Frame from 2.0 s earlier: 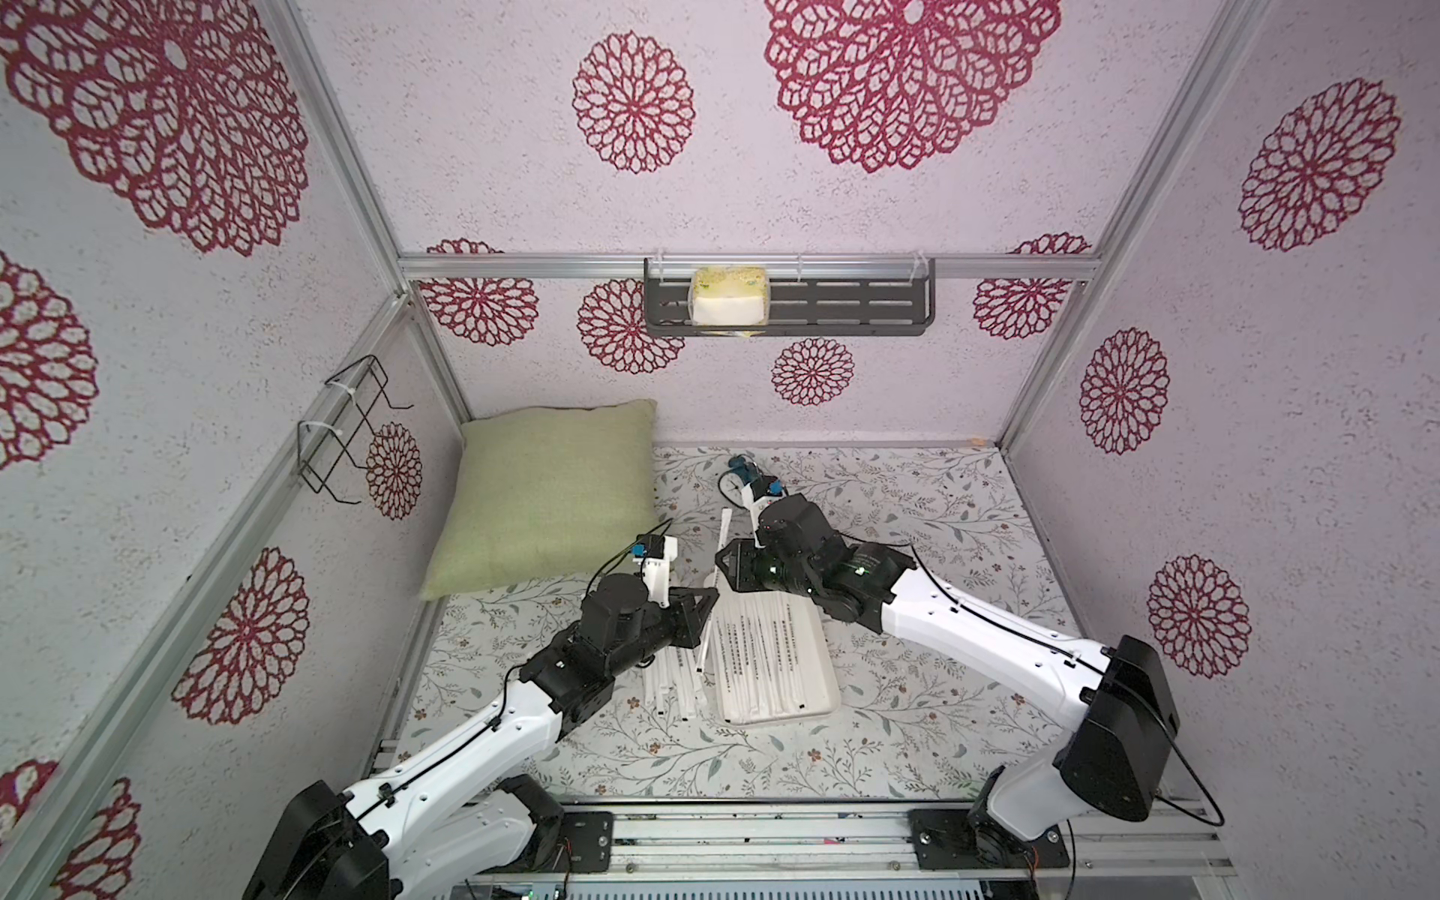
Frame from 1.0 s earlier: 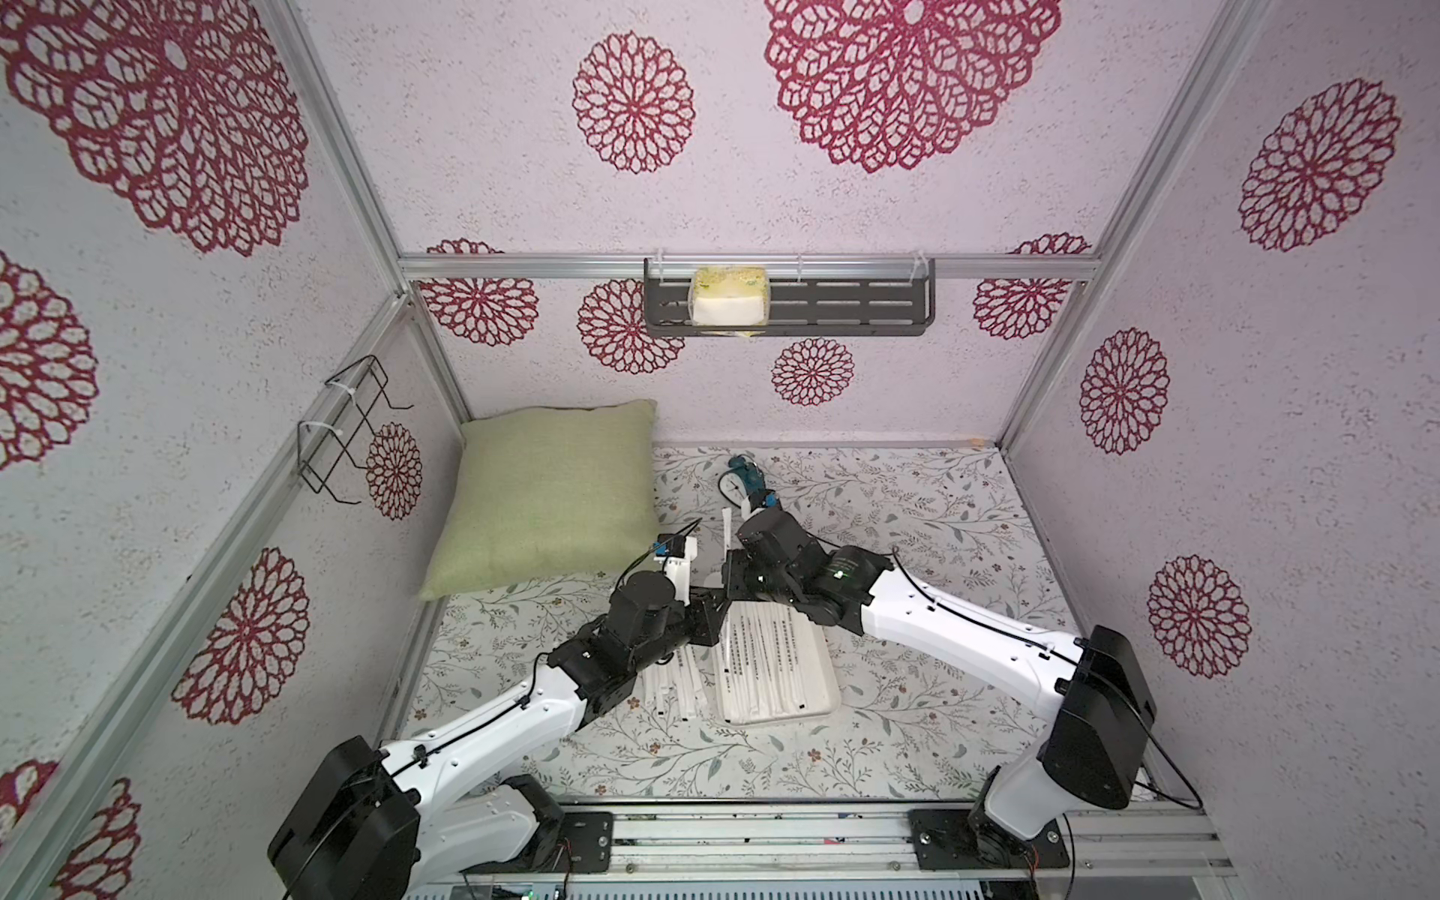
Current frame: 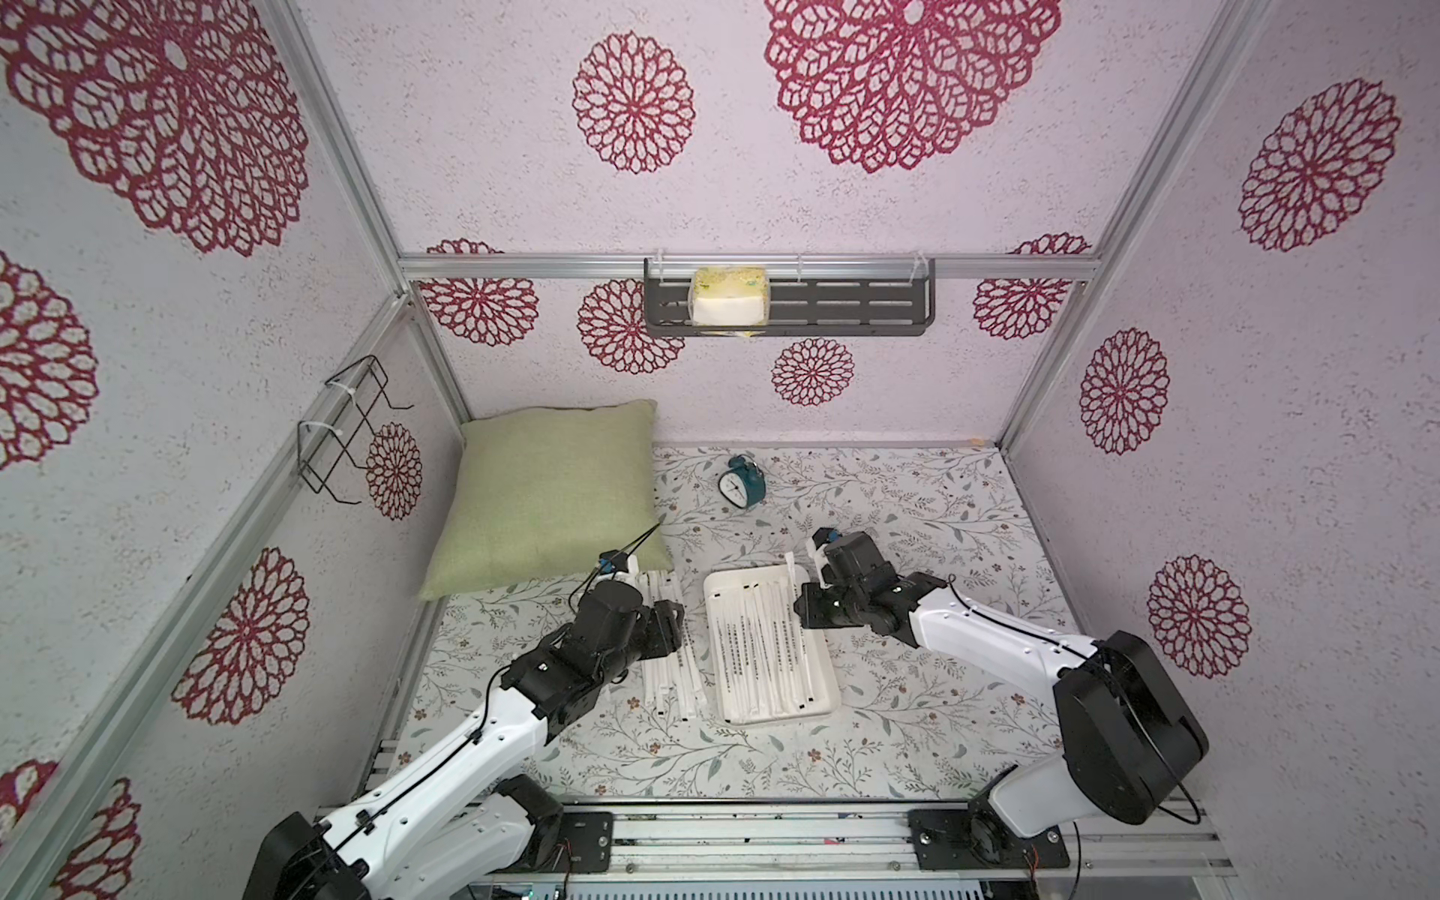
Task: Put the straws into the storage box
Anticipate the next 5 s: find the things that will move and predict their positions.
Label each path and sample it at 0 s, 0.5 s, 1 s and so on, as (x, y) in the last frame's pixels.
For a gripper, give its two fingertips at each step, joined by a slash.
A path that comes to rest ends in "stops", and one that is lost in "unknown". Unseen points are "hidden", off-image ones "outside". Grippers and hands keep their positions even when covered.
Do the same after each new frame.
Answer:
robot's left gripper: (648, 616)/(682, 609) (646, 620)/(680, 613) (645, 622)/(679, 615) (641, 622)/(675, 615) (639, 624)/(673, 617) (627, 634)/(661, 626) (637, 641)/(655, 637) (636, 647)/(645, 645) (636, 640)/(646, 638) (642, 643)/(649, 641) (675, 652)/(680, 651)

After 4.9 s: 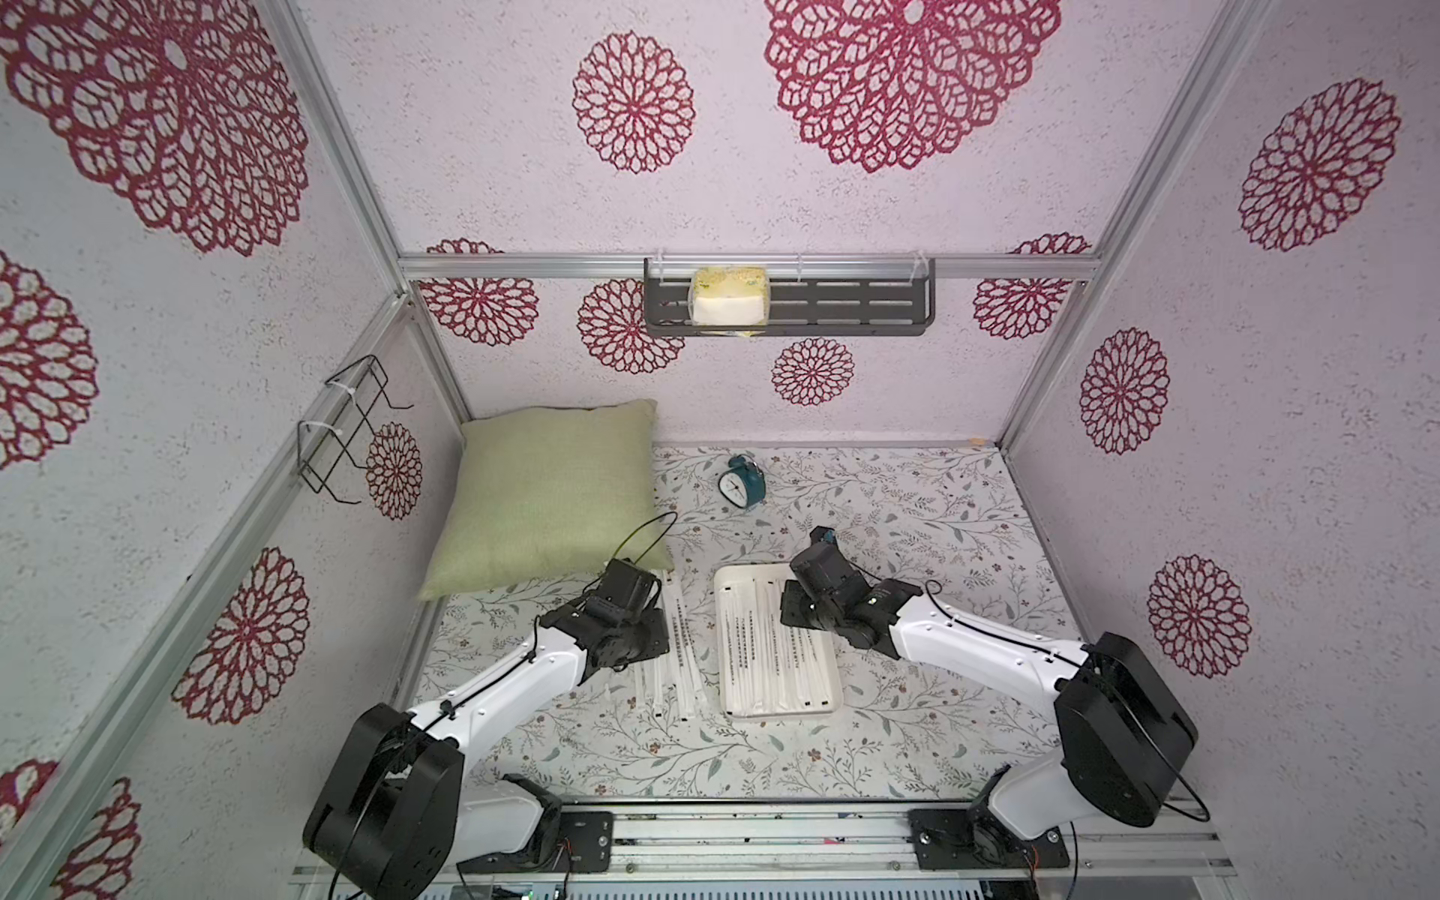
paper-wrapped straw: (659, 641) (684, 635) (709, 629) (734, 623) (738, 621) (806, 607) (796, 634) stops
robot's left gripper: (657, 641)/(661, 640) (713, 650)/(717, 649) (732, 634)/(735, 634) (736, 629)/(740, 629) (731, 629)/(745, 629) (661, 626)/(685, 621) (659, 641)/(684, 635) (661, 642)/(685, 636) (642, 644)/(667, 637) (626, 653)/(642, 648) (631, 659)/(637, 657)
robot's right gripper: (788, 600)/(794, 601) (741, 604)/(751, 605) (729, 596)/(743, 598) (730, 600)/(739, 601) (733, 597)/(739, 598) (800, 584)/(804, 584) (806, 610)/(811, 610) (806, 615)/(814, 614) (800, 605)/(814, 604) (782, 603)/(795, 606) (781, 601)/(793, 604)

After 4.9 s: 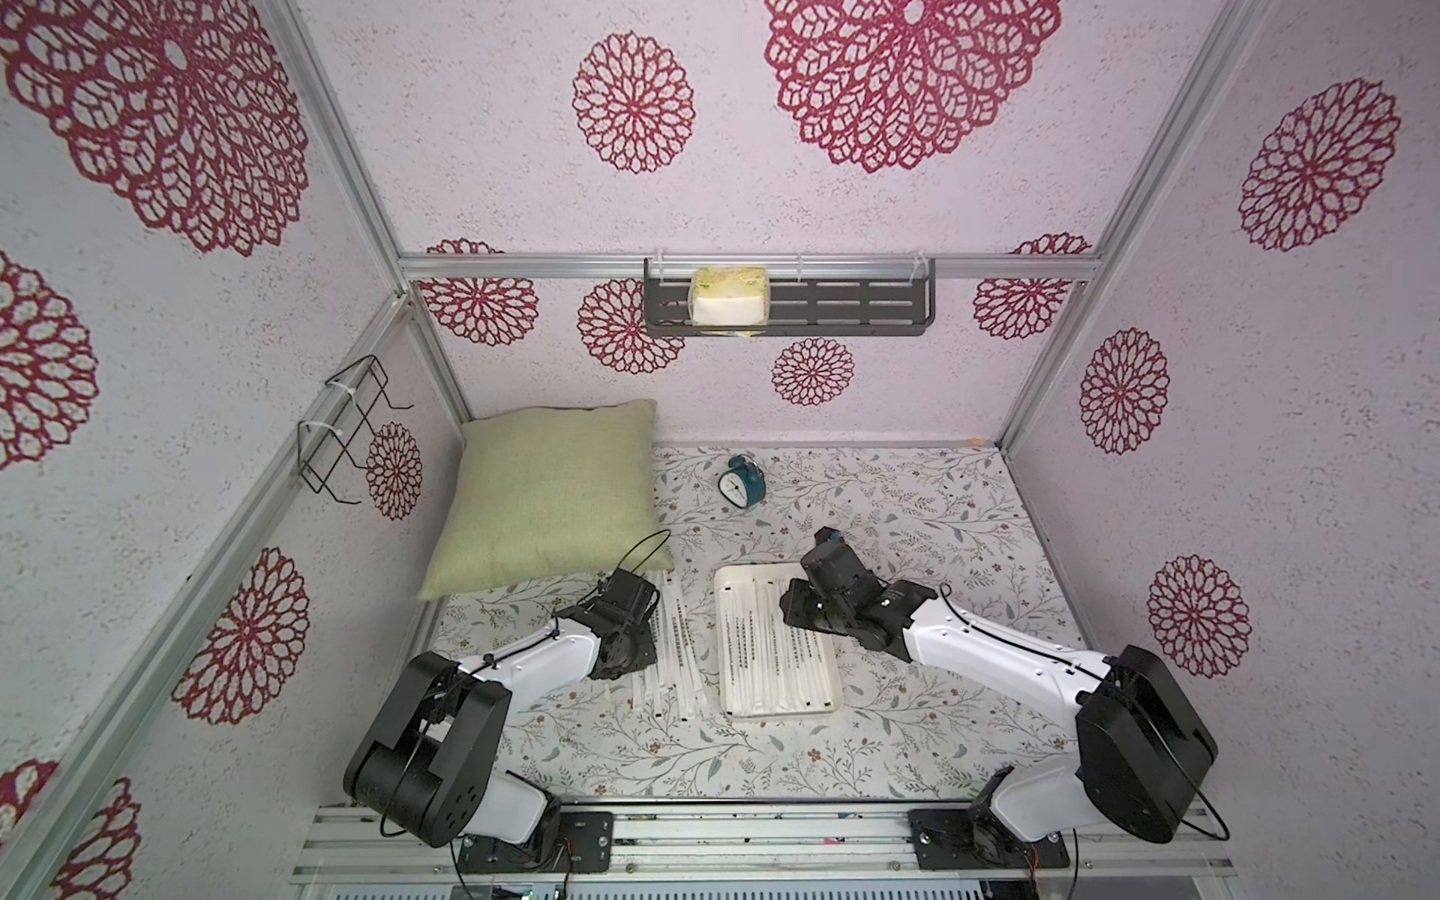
paper-wrapped straw: (641, 643) (657, 642) (703, 639) (738, 639) stops
robot's left gripper: (628, 658)/(637, 656) (635, 699)/(638, 698) (725, 627)/(726, 627) (736, 653)/(737, 653) (721, 658)/(734, 656) (641, 635)/(659, 629) (633, 648)/(649, 643) (628, 664)/(631, 663) (628, 661)/(630, 660) (697, 655)/(698, 654) (739, 652)/(741, 652)
robot's right gripper: (781, 602)/(794, 605) (780, 599)/(792, 602) (797, 583)/(808, 586) (807, 593)/(818, 596) (806, 594)/(817, 597) (812, 602)/(823, 604) (815, 604)/(826, 606) (813, 601)/(823, 604) (806, 607)/(817, 609) (816, 599)/(826, 601) (821, 592)/(830, 594)

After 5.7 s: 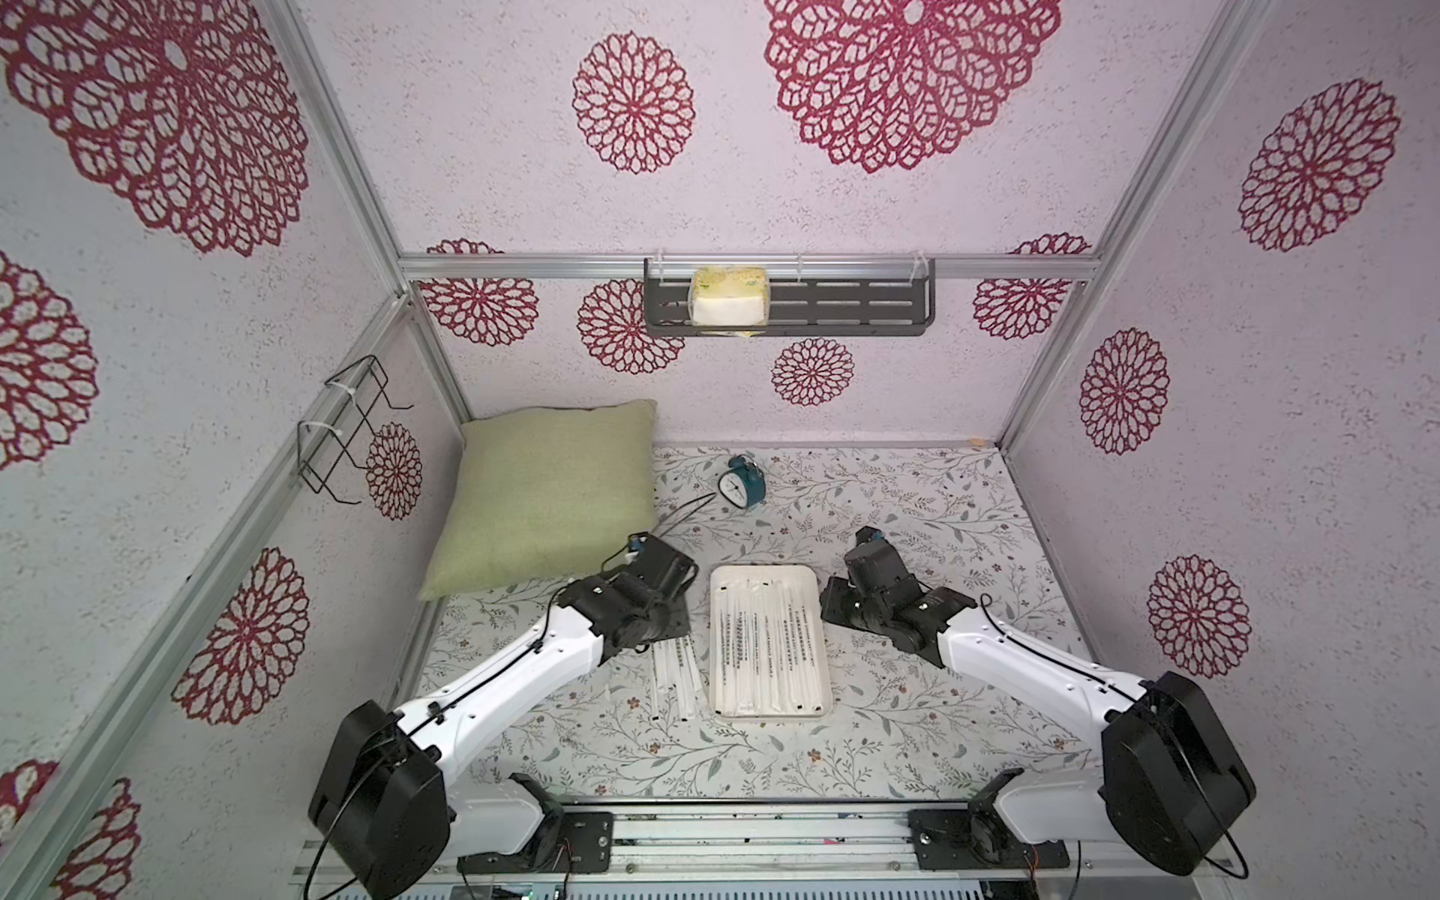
paper-wrapped straw: (655, 646) (655, 646) (650, 651) (658, 643) (697, 611) (726, 599) (733, 610) (738, 632) (727, 632) stops
robot's left gripper: (657, 619)/(680, 615) (633, 643)/(653, 637) (639, 653)/(652, 650) (633, 649)/(637, 648) (701, 597)/(704, 597) (725, 599)/(728, 599) (685, 601)/(710, 597) (614, 645)/(642, 633) (614, 637)/(642, 626) (636, 636)/(664, 628) (640, 636)/(663, 629)
robot's right gripper: (821, 598)/(831, 600) (811, 607)/(821, 609) (809, 608)/(819, 610) (797, 610)/(807, 612) (718, 577)/(733, 579) (717, 573)/(727, 574) (740, 570)/(745, 571) (735, 602)/(741, 603) (728, 597)/(745, 598) (727, 611)/(737, 611) (726, 616)/(733, 617)

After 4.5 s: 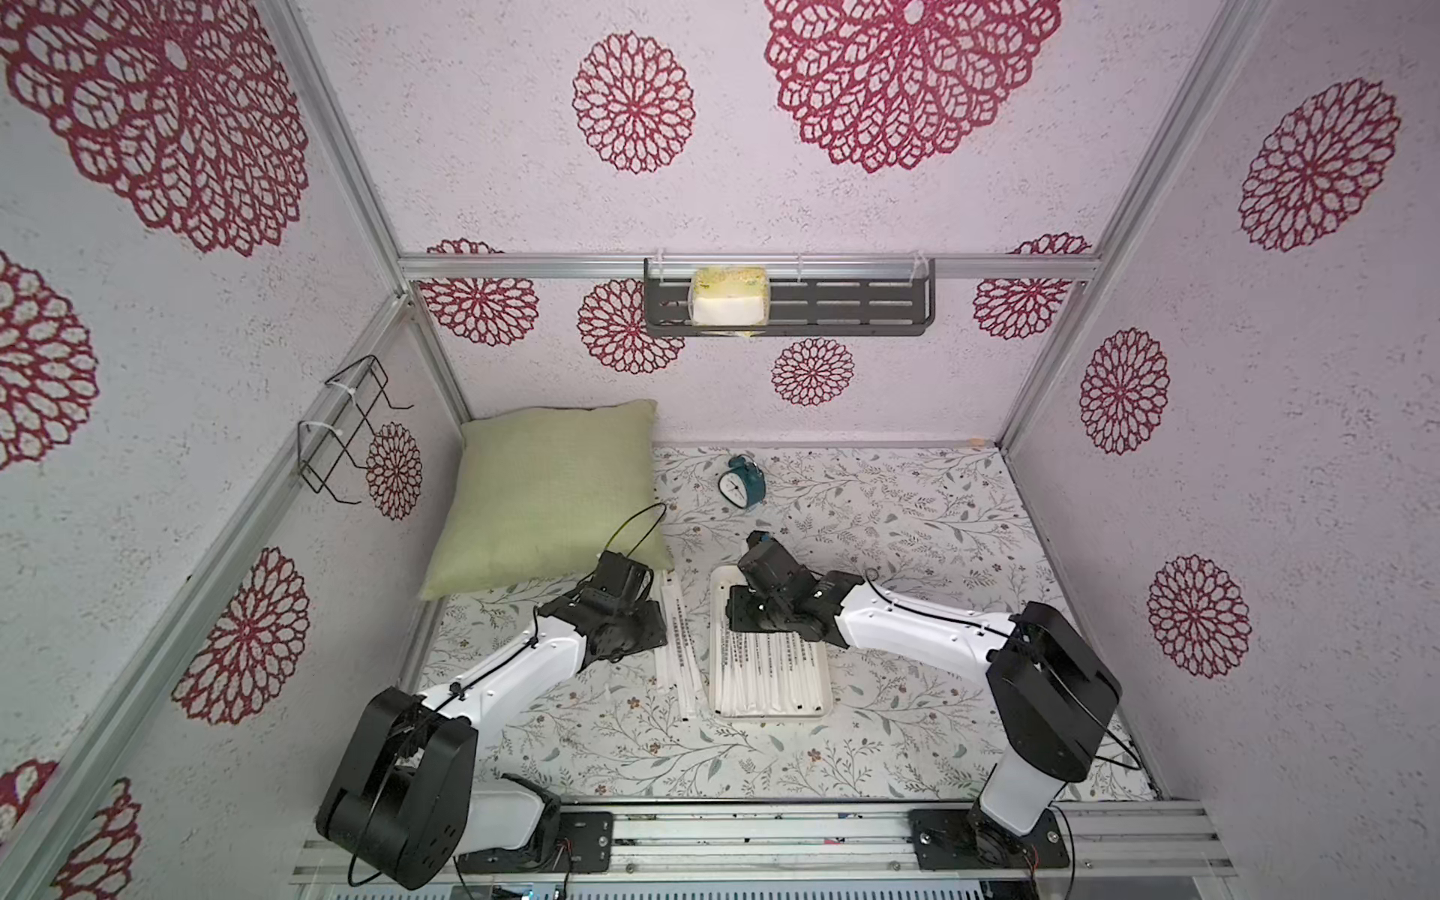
paper-wrapped straw: (662, 630) (662, 630) (662, 630) (662, 630) (655, 633) (643, 640) (673, 635) (746, 613) (762, 636) stops
robot's left gripper: (636, 636)/(664, 628) (640, 636)/(663, 629) (643, 634)/(656, 631) (636, 657)/(645, 656) (639, 634)/(653, 631) (638, 649)/(644, 648) (648, 645)/(651, 644) (753, 616)/(754, 616) (764, 643)/(767, 643) (756, 648)/(769, 646) (666, 626)/(692, 622)
robot's right gripper: (727, 611)/(737, 611) (726, 616)/(733, 617) (724, 600)/(731, 601) (730, 608)/(737, 609) (736, 607)/(743, 608) (737, 606)/(744, 607) (770, 587)/(777, 589) (809, 578)/(815, 580) (816, 582)/(823, 585) (814, 580)/(821, 582) (821, 599)/(829, 602)

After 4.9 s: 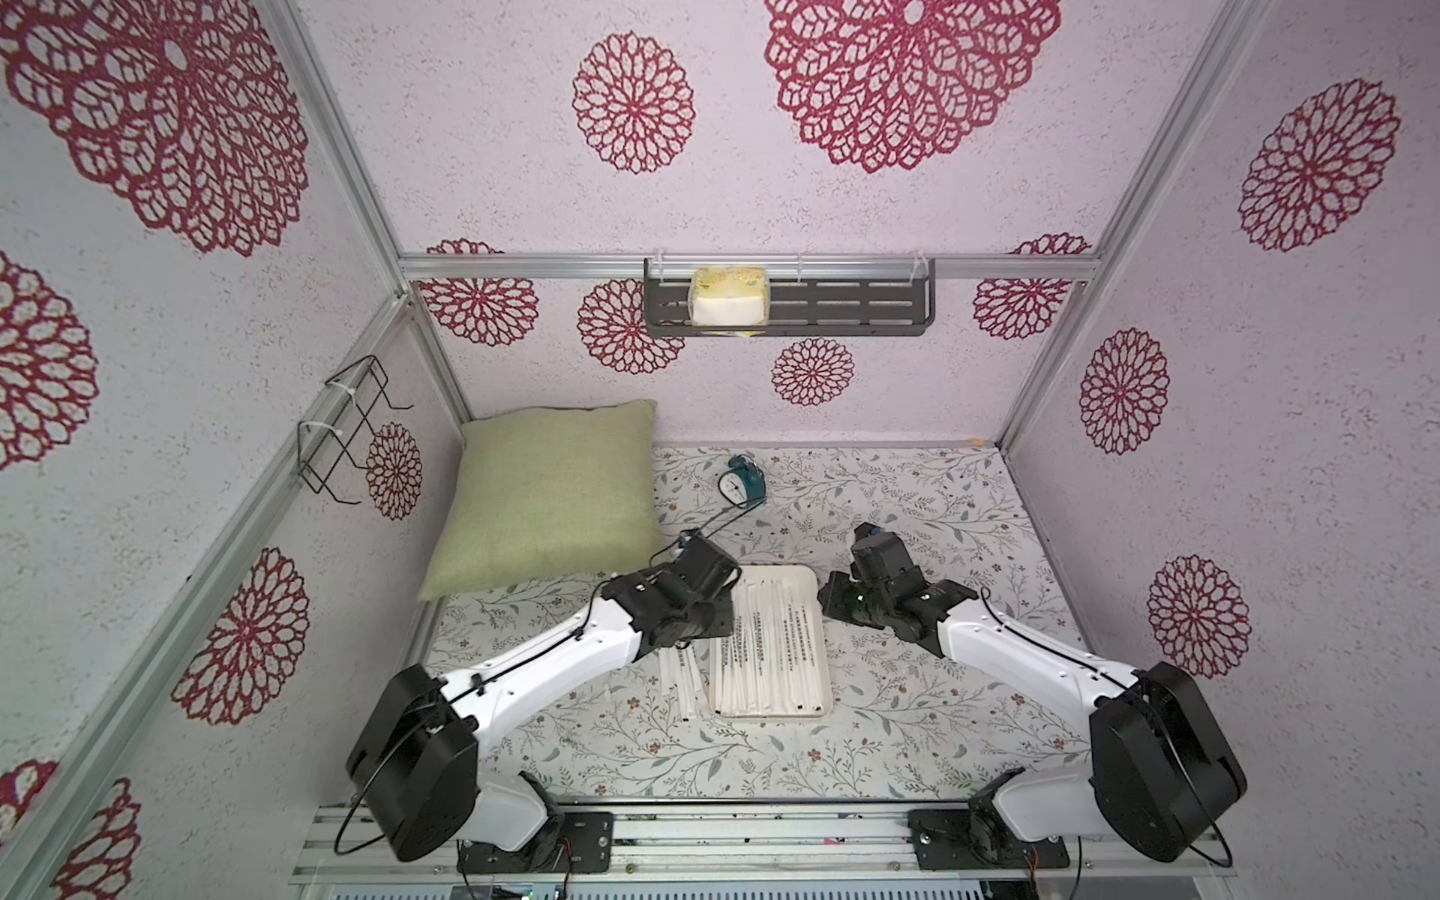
paper-wrapped straw: (670, 634) (670, 634) (664, 634) (653, 642) (667, 635) (690, 623) (753, 619) (790, 636) stops
robot's left gripper: (702, 615)/(728, 612) (649, 642)/(670, 637) (646, 639)/(661, 636) (649, 642)/(658, 640) (630, 672)/(634, 671) (633, 654)/(637, 654) (752, 611)/(754, 611) (781, 640)/(783, 640) (774, 651)/(777, 651) (761, 648)/(775, 648) (684, 624)/(705, 623)
robot's right gripper: (819, 595)/(827, 598) (815, 603)/(824, 605) (811, 605)/(821, 607) (806, 604)/(816, 607) (800, 597)/(809, 599) (800, 592)/(810, 595) (827, 571)/(836, 575) (847, 574)/(856, 578) (843, 577)/(852, 581) (844, 585)/(852, 590) (809, 610)/(818, 612)

